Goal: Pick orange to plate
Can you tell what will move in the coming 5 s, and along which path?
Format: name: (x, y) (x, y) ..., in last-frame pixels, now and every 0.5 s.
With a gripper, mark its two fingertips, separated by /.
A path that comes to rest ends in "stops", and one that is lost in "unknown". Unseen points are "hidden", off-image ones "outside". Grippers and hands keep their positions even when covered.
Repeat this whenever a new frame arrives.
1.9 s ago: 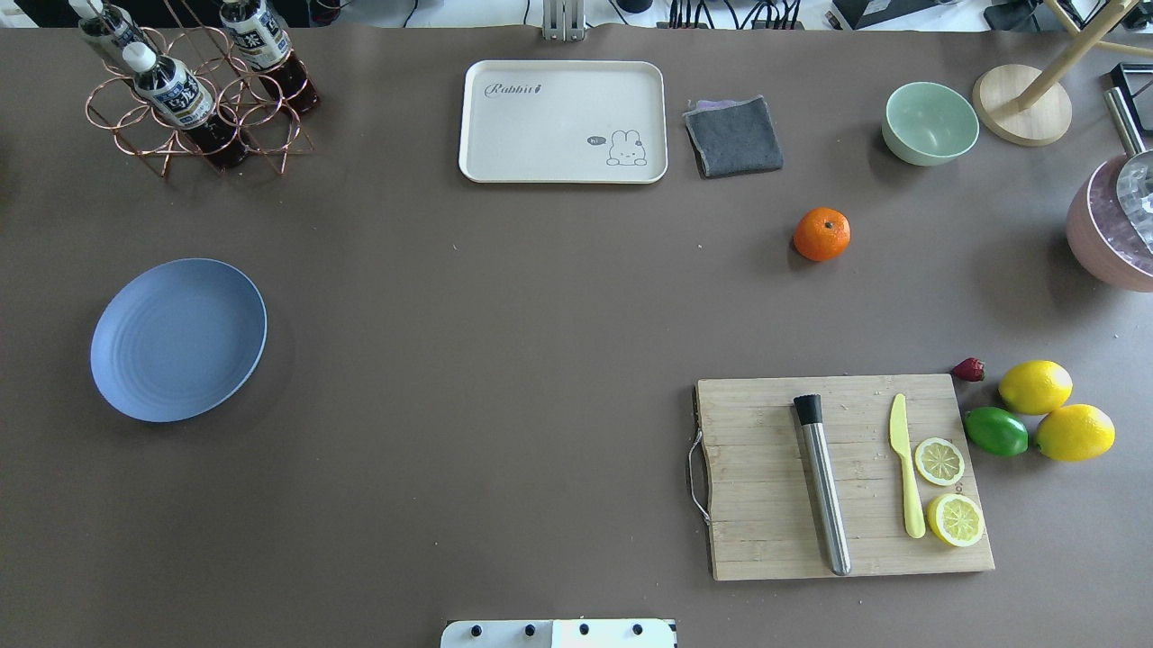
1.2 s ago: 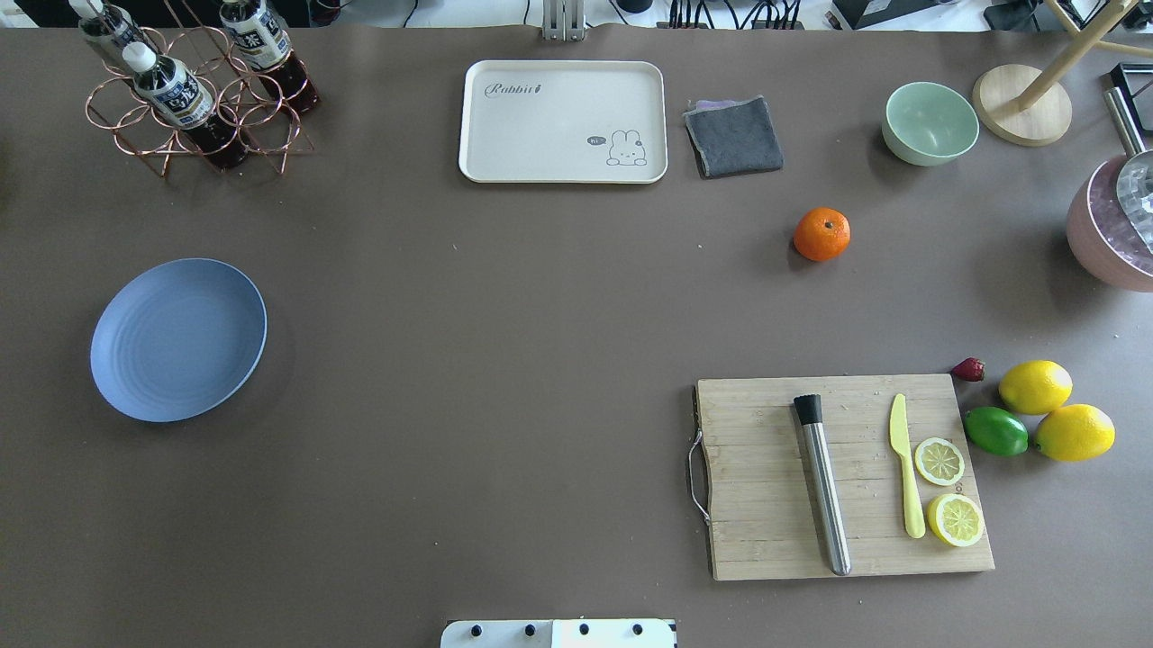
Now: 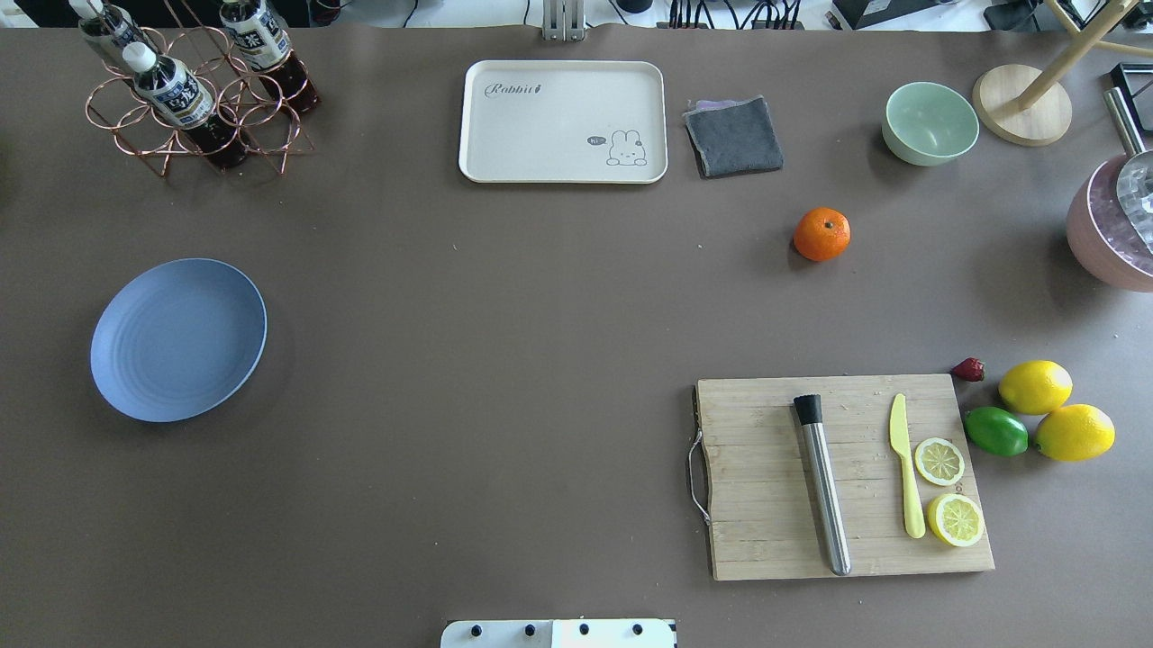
robot's left gripper: outside outside outside outside outside outside outside outside outside/(34, 261) (64, 293)/(118, 300) (89, 311)/(138, 319)

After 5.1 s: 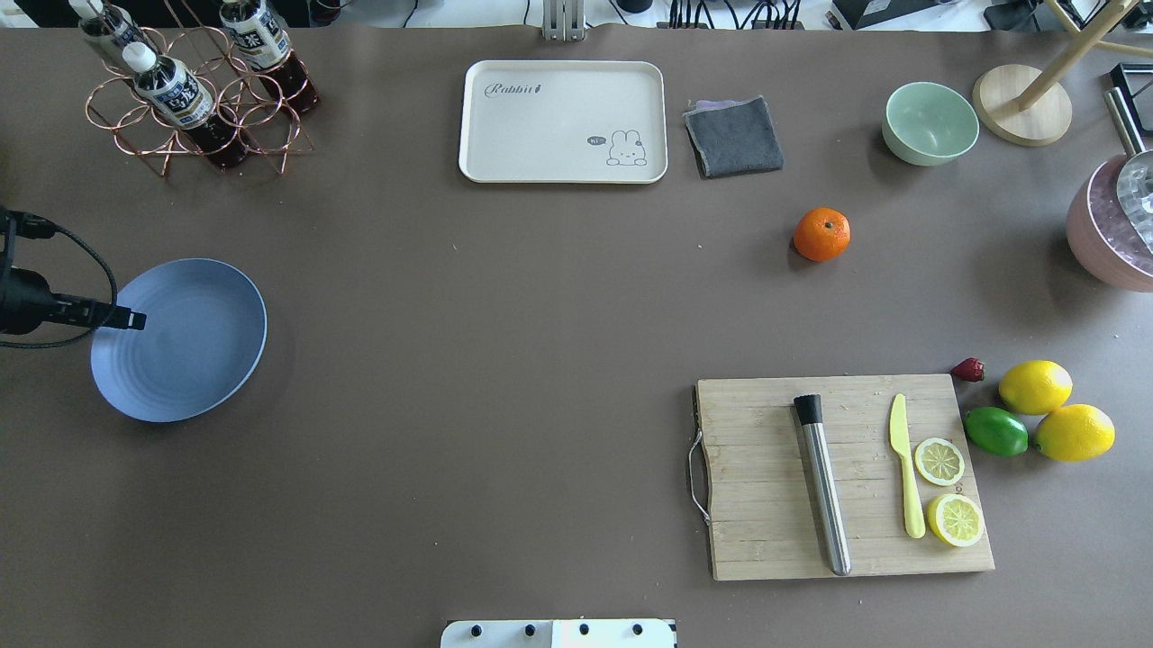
blue plate: (178, 338) (190, 342) (216, 349) (216, 349) (216, 349) (216, 349) (216, 349) (220, 366) (222, 364) (288, 313) (384, 303)
robot's left gripper: (98, 313)/(145, 321) (136, 324)/(145, 326) (133, 299)/(134, 300) (148, 265)/(149, 265) (128, 316)/(161, 317) (119, 346)/(168, 351) (144, 360)/(184, 366) (156, 360)/(160, 361) (151, 349)/(154, 350) (210, 309)/(212, 309) (303, 308)/(305, 307)
robot's right gripper: outside outside outside outside outside outside outside outside outside (1142, 164)/outside (1016, 163)/(1090, 163)

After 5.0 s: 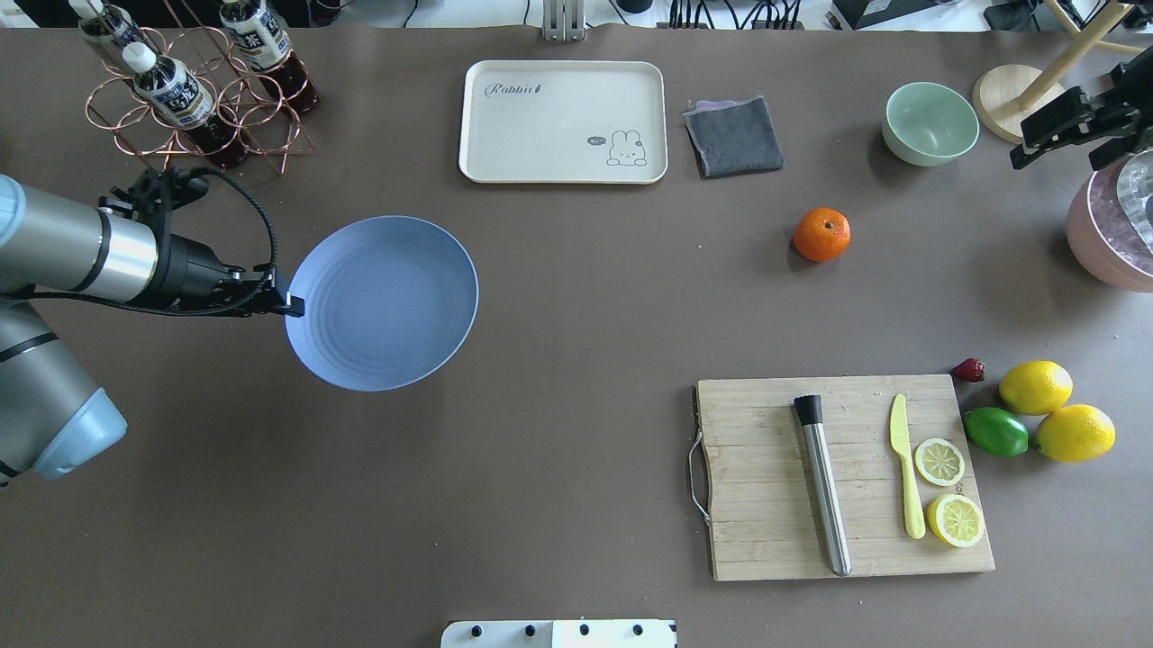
blue plate: (382, 302) (468, 312) (551, 375) (562, 371) (562, 361) (560, 351) stops
robot's left gripper: (300, 307)/(303, 307) (424, 345)/(426, 345) (475, 391)/(478, 390) (481, 384)/(484, 383) (479, 362)/(484, 361) (445, 317)/(499, 296) (436, 292)/(503, 266) (432, 287)/(499, 262) stops
robot's right gripper: (1018, 163)/(1092, 163) (941, 172)/(1014, 170) (903, 175)/(975, 174) (884, 180)/(954, 182) (885, 184)/(955, 186) (883, 184)/(953, 184) (823, 190)/(888, 187) (784, 216)/(846, 213) (787, 224)/(849, 220) (791, 228)/(853, 225) (786, 224)/(833, 221)

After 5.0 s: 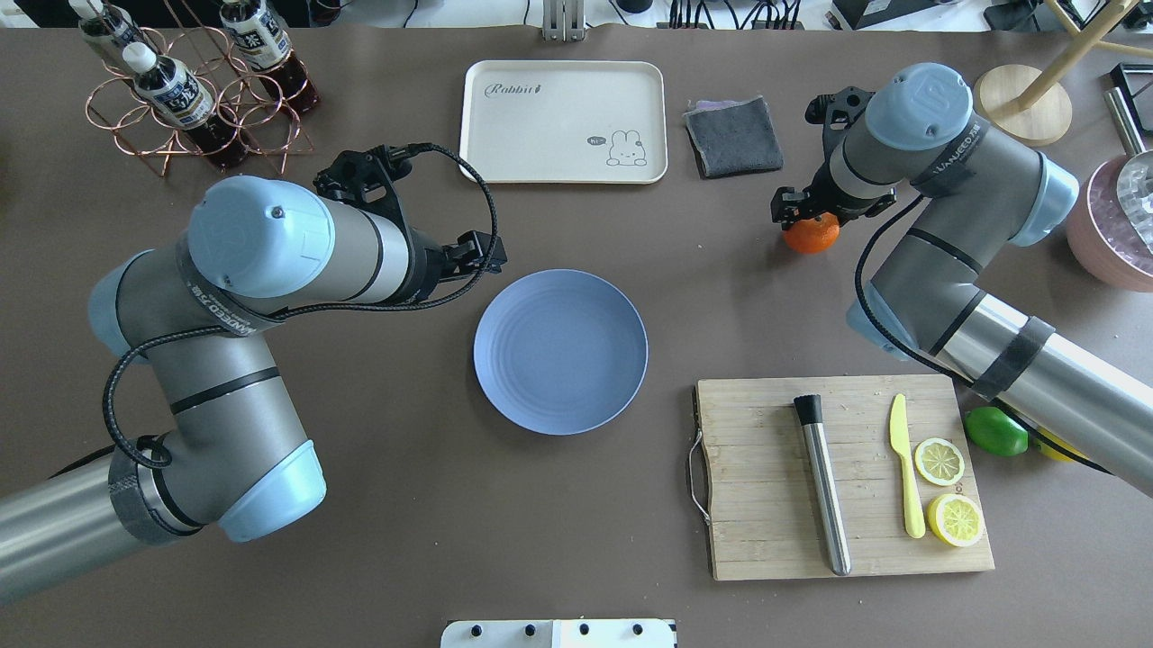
orange: (811, 227) (768, 200) (706, 206) (616, 262) (560, 337) hidden hidden (569, 356) stops
robot's left gripper: (428, 287)/(494, 263) (377, 247)/(446, 233) (262, 190)/(332, 177) (123, 176)/(194, 181) (87, 194)/(157, 201) (86, 200)/(156, 206) (87, 201)/(157, 207) (82, 207)/(152, 213) (33, 215)/(104, 224) outside outside
robot's right gripper: (786, 225)/(834, 222) (738, 191)/(786, 189) (641, 219)/(690, 213) (561, 279)/(613, 270) (533, 350)/(583, 335) (539, 357)/(588, 343) (537, 359)/(595, 342) (534, 316)/(604, 299) (689, 225)/(762, 209) (928, 189)/(1003, 173) (1133, 219)/outside

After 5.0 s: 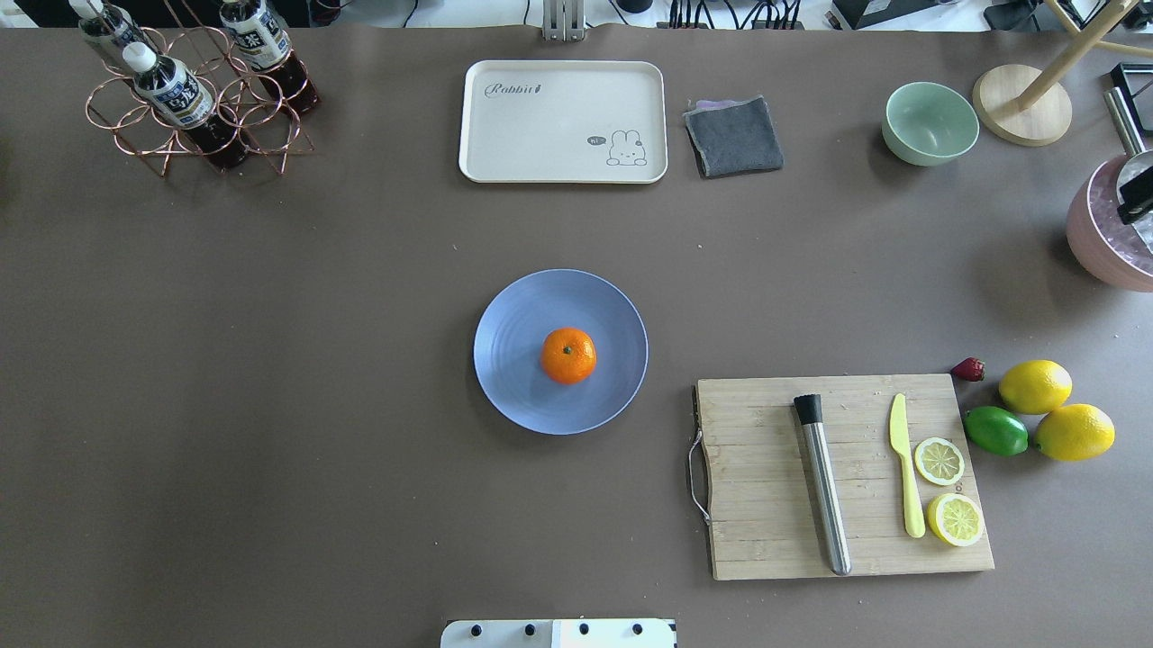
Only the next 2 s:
robot's right gripper: (1128, 218)/outside outside outside outside outside

